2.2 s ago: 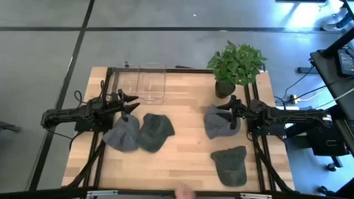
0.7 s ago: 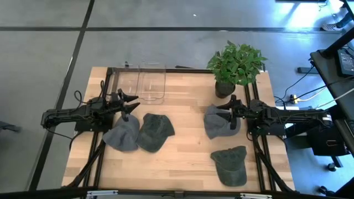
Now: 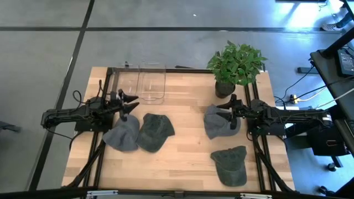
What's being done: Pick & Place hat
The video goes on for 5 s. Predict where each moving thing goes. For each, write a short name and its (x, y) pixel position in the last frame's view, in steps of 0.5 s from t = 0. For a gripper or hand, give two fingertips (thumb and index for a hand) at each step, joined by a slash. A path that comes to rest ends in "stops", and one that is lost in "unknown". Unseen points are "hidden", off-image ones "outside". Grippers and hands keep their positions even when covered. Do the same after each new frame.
gray baseball cap: (122, 134) (122, 134) (122, 134) (122, 134) (122, 134) (123, 134) (124, 135) (123, 135) (123, 127) (126, 103) (130, 80)
robot's left gripper: (139, 98)/(140, 103) (139, 97)/(140, 104) (139, 103)/(139, 111) (131, 130)/(132, 136) (114, 144)/(120, 149) (113, 144)/(119, 147) (116, 147)/(119, 148) (117, 144)/(117, 144) (125, 131)/(125, 131) (145, 98)/(145, 98) (136, 67)/(136, 67)

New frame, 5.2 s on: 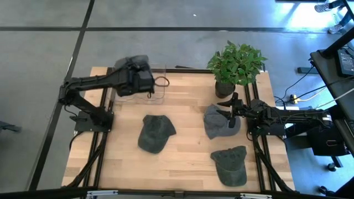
gray baseball cap: (131, 70) (121, 68) (116, 69) (120, 61) (121, 65) (123, 66) (122, 65) (123, 67) (124, 69) stops
hand on the left: outside outside outside outside outside (91, 190)/(87, 196) (87, 187)/(84, 195) (93, 186)/(89, 192) (102, 186)/(97, 184) (98, 179)/(95, 185) (97, 181)/(92, 186)
robot's left gripper: (130, 60)/(130, 60) (116, 56)/(116, 56) (113, 58)/(113, 58) (116, 52)/(116, 52) (115, 53)/(115, 53) (118, 54)/(118, 54) (113, 53)/(113, 53) (116, 55)/(116, 55) (124, 53)/(123, 54) (126, 55)/(125, 55) (127, 54)/(125, 57)

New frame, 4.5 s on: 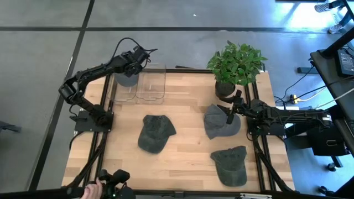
hand on the left: (98, 179)/(95, 185) (97, 181)/(92, 186) (91, 189)/(86, 193) (92, 186)/(87, 193) outside outside outside outside outside outside outside
robot's left gripper: (126, 55)/(125, 55) (127, 54)/(125, 57) (125, 53)/(125, 57) (126, 53)/(126, 59) (125, 51)/(125, 58) (127, 63)/(131, 69) (123, 85)/(127, 90) (118, 75)/(122, 81) (120, 65)/(124, 71) (117, 64)/(121, 70) (142, 88)/(143, 95)

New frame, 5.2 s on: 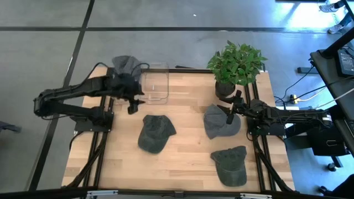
dark green baseball cap: (157, 134) (157, 134) (157, 134) (156, 134) (155, 133) (155, 131) (154, 129) (158, 105) (158, 72) (157, 59) (158, 61)
robot's left gripper: (145, 95)/(145, 102) (151, 111)/(151, 118) (153, 116)/(153, 123) (149, 116)/(151, 122) (147, 119)/(151, 125) (147, 123)/(149, 127) (149, 124)/(150, 125) (155, 98)/(155, 98) (151, 66)/(151, 66) (149, 54)/(149, 54) (151, 56)/(151, 56)

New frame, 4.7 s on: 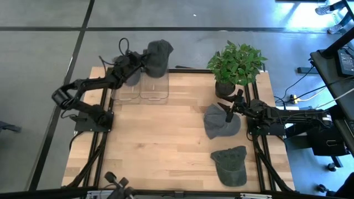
dark green baseball cap: (158, 58) (159, 62) (159, 64) (158, 66) (158, 70) stops
robot's left gripper: (150, 53)/(150, 53) (150, 57)/(151, 57) (147, 57)/(149, 59) (149, 56)/(154, 60) (148, 55)/(153, 59) (156, 75)/(158, 80) (157, 85)/(158, 91) stops
robot's right gripper: (218, 103)/(220, 97) (218, 103)/(220, 97) (218, 103)/(220, 97) (218, 103)/(220, 97) (218, 103)/(220, 97) (217, 106)/(219, 100) (209, 112)/(209, 104) (204, 121)/(204, 114) (206, 120)/(205, 113) (207, 122)/(206, 116) (204, 120)/(204, 120)

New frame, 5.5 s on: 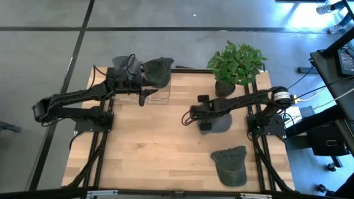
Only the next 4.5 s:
gray baseball cap: (214, 118) (195, 103) (183, 94) (182, 94) (180, 94) (178, 94) (168, 86) (151, 72) (142, 70) (136, 70)
robot's left gripper: (157, 85)/(158, 90) (159, 82)/(159, 87) (163, 86)/(163, 93) (174, 87)/(175, 94) (176, 88)/(177, 93) (176, 88)/(176, 88) (169, 83)/(169, 83) (150, 64)/(150, 64) (136, 68)/(136, 68) (124, 60)/(124, 60)
robot's right gripper: (199, 112)/(199, 112) (189, 93)/(189, 93) (182, 85)/(182, 85) (180, 87)/(180, 86) (180, 87)/(180, 86) (179, 87)/(180, 86) (186, 80)/(188, 75) (197, 79)/(200, 74) (207, 92)/(210, 88) (213, 99)/(216, 95)

